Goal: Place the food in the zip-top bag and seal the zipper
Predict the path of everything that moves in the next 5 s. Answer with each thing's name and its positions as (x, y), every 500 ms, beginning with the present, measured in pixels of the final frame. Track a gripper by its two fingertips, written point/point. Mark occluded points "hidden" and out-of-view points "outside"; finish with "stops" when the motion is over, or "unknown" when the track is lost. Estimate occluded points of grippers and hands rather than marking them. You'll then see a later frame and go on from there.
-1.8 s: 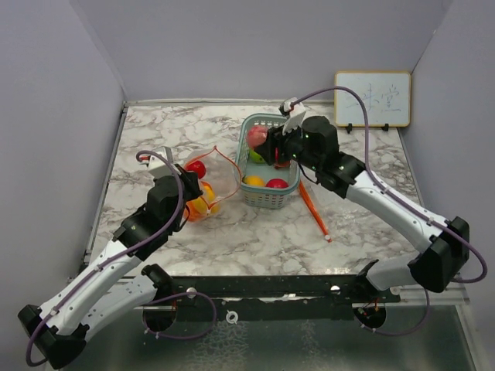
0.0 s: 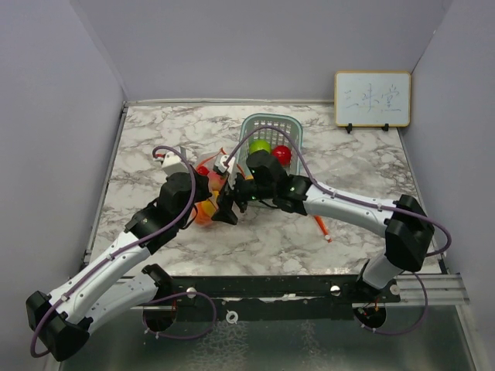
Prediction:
clear zip-top bag with orange zipper: (212, 185) (208, 185) (200, 180) (205, 176) (210, 172) (211, 177) (211, 185) (218, 197) (228, 211) (233, 217) (235, 219)
pink peach: (215, 181) (207, 179) (198, 178) (208, 176) (217, 173) (218, 179) (219, 187) (225, 200) (234, 214) (238, 219) (241, 220)
yellow bell pepper: (208, 204) (206, 204) (203, 199) (205, 195) (207, 190) (206, 198) (203, 204) (207, 213) (214, 224) (217, 227) (218, 227)
orange: (201, 214) (200, 215) (197, 216) (199, 212) (200, 209) (198, 215) (195, 224) (196, 233) (199, 240) stops
glossy red fruit: (202, 174) (197, 176) (188, 180) hidden hidden hidden (219, 197) (226, 207) (235, 221) (240, 226) (244, 227)
robot's left gripper: (206, 177)/(207, 177) (203, 178)/(203, 178) (153, 176)/(182, 174) (188, 171)/(218, 180) (199, 171)/(220, 177) (204, 169)/(204, 169) (203, 179)/(203, 179) (207, 200)/(207, 200) (214, 208)/(214, 208) (214, 208)/(214, 208) (210, 197)/(214, 203)
robot's right gripper: (211, 218)/(218, 194) (207, 199)/(207, 198) (202, 173)/(203, 172) (190, 153)/(192, 153) (191, 156)/(192, 156) (191, 157)/(192, 156) (203, 150)/(215, 132) (219, 193)/(213, 169) (217, 207)/(205, 183) (214, 202)/(213, 200) (218, 204)/(217, 203)

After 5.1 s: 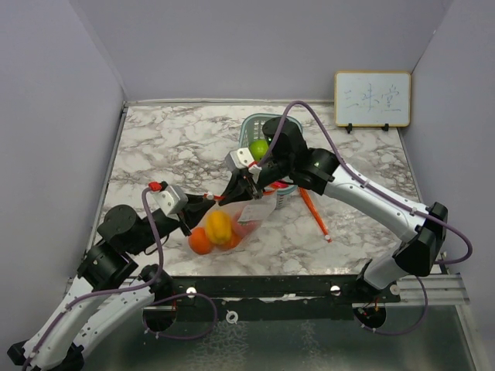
clear zip-top bag with orange zipper: (235, 220) (236, 218) (236, 215) (236, 215) (232, 215) (219, 212) (203, 203) (190, 186) (182, 175) (180, 183) (179, 187)
teal plastic basket: (269, 161) (269, 161) (269, 161) (269, 161) (269, 161) (269, 161) (269, 161) (268, 161) (271, 162) (277, 163) (280, 164)
pink peach: (241, 220) (243, 223) (243, 219) (242, 214) (240, 216) (228, 214) (211, 210) (195, 194) hidden hidden hidden
yellow-orange citrus fruit: hidden hidden (252, 183) hidden hidden hidden (254, 184) (254, 184) (257, 185) (263, 188) (265, 189)
red apple: (277, 186) (277, 186) (277, 186) (277, 186) (277, 186) (277, 186) (277, 186) (277, 186) (280, 187) (286, 189) (288, 190)
yellow bell pepper: (218, 226) (219, 226) (219, 224) (220, 222) (217, 224) (202, 221) (185, 212) (173, 202) (171, 199) (177, 204) (182, 206)
orange: (201, 240) (201, 238) (201, 236) (202, 235) (199, 238) (186, 236) (169, 227) (160, 222) hidden (176, 223) (176, 222)
glossy red fruit: (244, 227) (245, 229) (244, 226) (242, 221) (240, 222) (231, 219) (219, 211) (200, 195) hidden hidden hidden
robot's left gripper: (214, 197)/(216, 200) (219, 200)/(219, 201) (220, 201)/(220, 201) (220, 199)/(220, 200) (215, 199)/(215, 199) (203, 197)/(203, 197) (171, 183)/(171, 183) (158, 166)/(158, 166) (161, 165)/(186, 159) (161, 159)/(191, 154) (174, 160)/(204, 159)
robot's right gripper: (218, 205)/(217, 203) (222, 206)/(221, 202) (226, 208)/(217, 184) (214, 197)/(212, 190) (213, 194)/(212, 191) (224, 182)/(223, 180) (241, 174)/(240, 172) (246, 170)/(251, 145) (289, 139)/(318, 136) (301, 176)/(328, 180) (304, 146)/(331, 149)

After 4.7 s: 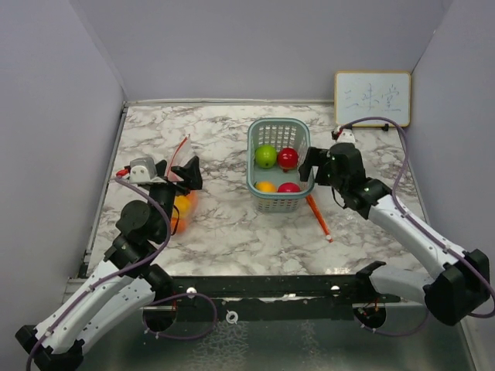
clear zip-top bag with orange zipper: (346, 197) (346, 197) (346, 197) (346, 197) (350, 197) (353, 170) (332, 141) (312, 138) (308, 139) (278, 139) (211, 144)
robot's left gripper: (167, 159)/(197, 156) (179, 161)/(209, 161) (186, 161)/(216, 165) (186, 161)/(215, 164) (185, 161)/(214, 165) (192, 160)/(220, 166) (250, 146)/(267, 161) (276, 130)/(287, 142) (289, 132)/(295, 138) (259, 124)/(259, 124) (203, 137)/(203, 137)
robot's right gripper: (300, 168)/(326, 170) (326, 154)/(354, 166) (322, 190)/(344, 198) (308, 207)/(331, 212) (321, 204)/(333, 206) (336, 180)/(337, 181) (314, 139)/(315, 139) (299, 142)/(300, 141) (298, 145)/(299, 145) (309, 133)/(311, 132) (240, 152)/(241, 151)

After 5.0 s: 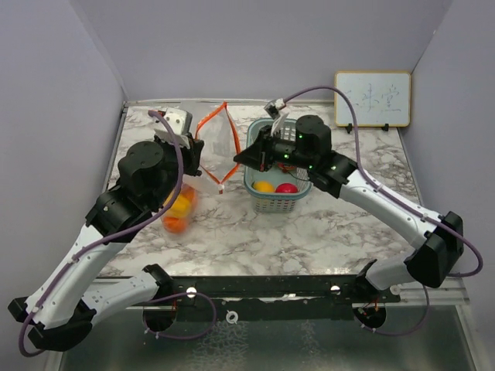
clear zip-top bag with orange zipper: (175, 188) (149, 184) (135, 188) stops
clear zip-top bag with orange zipper: (210, 144) (216, 159) (212, 168) (199, 172) (208, 177) (218, 182) stops
red pomegranate: (287, 159) hidden hidden (287, 160) hidden hidden (285, 156) (285, 156) (287, 162) (292, 171) (289, 172)
yellow bell pepper: (178, 205) hidden (142, 199) hidden hidden (144, 199) stops
glossy red fruit: (186, 193) hidden (158, 176) stops
robot's left gripper: (202, 140)/(202, 140) (203, 172)/(204, 172) (201, 173)/(201, 173) (194, 165)/(194, 165) (221, 186)/(221, 186) (218, 176)/(219, 176) stops
robot's right gripper: (236, 156)/(237, 155) (245, 162)/(246, 162) (246, 161)/(261, 153) (254, 154)/(276, 150) (261, 158)/(282, 153) (262, 170)/(273, 168) (274, 143)/(277, 142) (267, 156)/(288, 150) (277, 149)/(299, 145) (287, 159)/(293, 158) (271, 146)/(288, 141)

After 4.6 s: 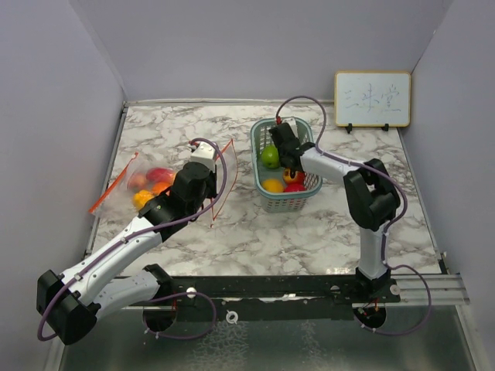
clear zip-top bag with orange zipper: (216, 182) (216, 182) (216, 182) (217, 182) (220, 182) (226, 183) (229, 182) (230, 179) (230, 181) (227, 183) (225, 185)
green apple: (271, 157) (268, 157) hidden (278, 138) (262, 157) (246, 170) (242, 168) (241, 165) (221, 189) (215, 197) (212, 201)
robot's left gripper: (215, 175)/(215, 175) (215, 176)/(215, 176) (215, 176)/(216, 176) (216, 176)/(216, 176) (219, 175)/(220, 175) (229, 176)/(229, 177) (232, 170)/(232, 170) (236, 170)/(236, 171) (233, 172)/(233, 172) (225, 177)/(225, 177) (223, 179)/(223, 179)
robot's right gripper: (289, 159)/(292, 159) (267, 148)/(289, 142) (260, 161)/(283, 157) (269, 158)/(288, 156) (258, 162)/(270, 149) (242, 183)/(244, 169) (242, 173)/(254, 164) (232, 174)/(247, 161) (228, 187)/(246, 166) (259, 151)/(287, 141) (272, 171)/(297, 166)

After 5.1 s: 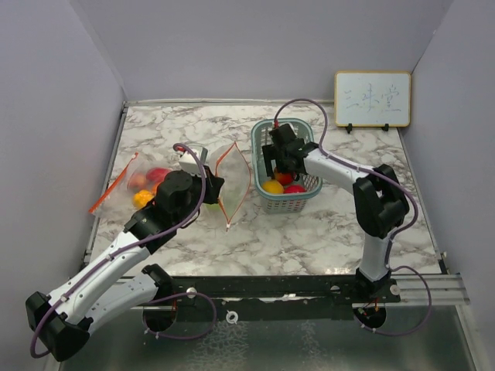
green apple: (212, 201) (212, 201) (212, 201) (211, 202) hidden (223, 189) (223, 189) (224, 190) (224, 190) (224, 190) hidden
red pomegranate: (285, 175) (284, 172) (269, 152) (244, 160) (222, 187) (219, 206) stops
yellow-orange citrus fruit: (272, 189) (272, 189) (272, 189) (272, 189) (272, 189) (272, 189) (272, 189) (272, 186) (270, 169) (241, 180) (230, 190)
robot's right gripper: (271, 171)/(296, 166) (276, 170)/(294, 167) (258, 155)/(273, 143) (229, 181)/(238, 169) (224, 171)/(242, 156) (258, 155)/(286, 146) (266, 180)/(289, 173) (263, 184)/(280, 179) (265, 163)/(282, 155) (239, 183)/(246, 168) (242, 173)/(259, 155)

